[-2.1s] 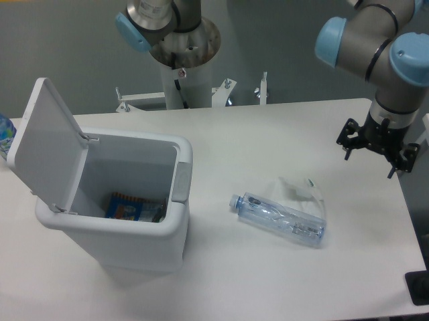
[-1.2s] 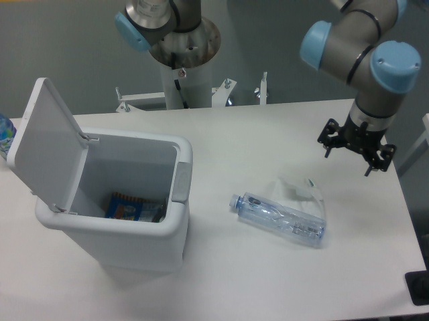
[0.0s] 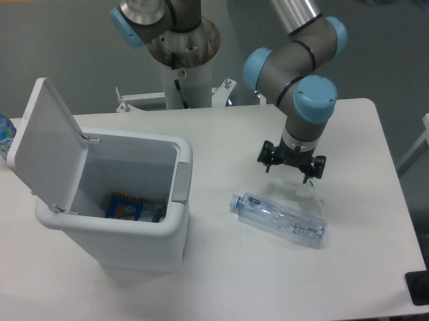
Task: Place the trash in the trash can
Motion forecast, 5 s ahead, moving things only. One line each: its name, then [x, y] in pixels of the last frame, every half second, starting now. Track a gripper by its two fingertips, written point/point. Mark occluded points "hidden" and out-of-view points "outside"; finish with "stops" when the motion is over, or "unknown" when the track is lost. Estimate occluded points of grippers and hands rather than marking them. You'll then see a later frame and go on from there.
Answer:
white crumpled wrapper: [298, 197] [298, 197] [298, 197] [298, 197] [296, 202] [309, 199] [330, 198] [327, 201] [290, 202] [200, 192] [132, 169]
gripper: [303, 179]/[269, 169] [306, 175]/[270, 172] [306, 183]/[274, 185] [291, 187]/[289, 187] [294, 185]/[294, 185] [313, 174]/[313, 174] [343, 168]/[343, 168] [341, 173]/[341, 173] [307, 169]/[307, 169] [212, 160]/[212, 160] [150, 134]/[150, 134]

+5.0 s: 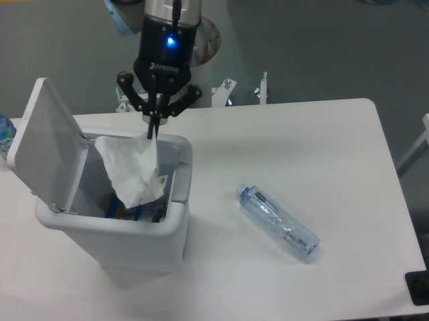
white crumpled wrapper: [132, 169] [141, 192] [152, 210] stops
gripper: [150, 134]/[150, 134] [168, 139]/[115, 128] [192, 157]/[137, 149] [262, 174]/[211, 175] [308, 185]/[267, 195] [340, 192]/[307, 209] [333, 211]/[302, 231] [324, 223]/[294, 244] [314, 229]/[285, 248] [312, 230]/[285, 248] [310, 233]/[287, 249]

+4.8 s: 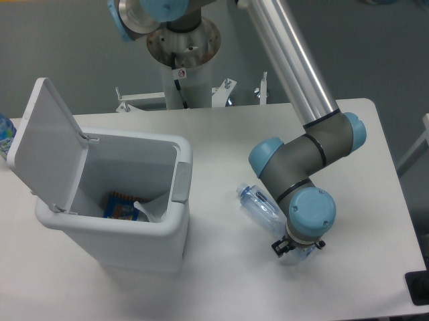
clear plastic bottle: [277, 222] [279, 221] [281, 221] [284, 223] [277, 219] [268, 213] [238, 202] [172, 211] [143, 211] [142, 202] [109, 204]
gripper: [310, 231]/[285, 248] [309, 235]/[289, 250] [311, 238]/[292, 253] [316, 239]/[295, 254] [312, 231]/[288, 244] [306, 226]/[278, 235] [282, 208]/[250, 211] [197, 226]/[159, 225] [168, 225]/[130, 221] [166, 212]/[121, 204] [178, 208]/[117, 197]

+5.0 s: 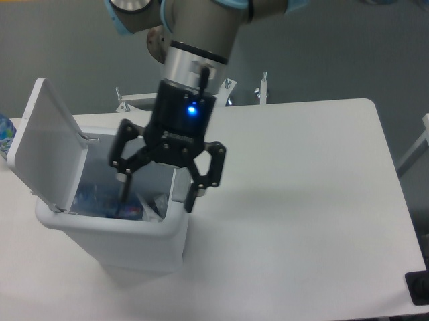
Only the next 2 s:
gripper: [178, 208]/[117, 197] [275, 203]/[224, 202] [342, 189]/[302, 193] [353, 182]/[312, 189] [355, 173]/[313, 174]

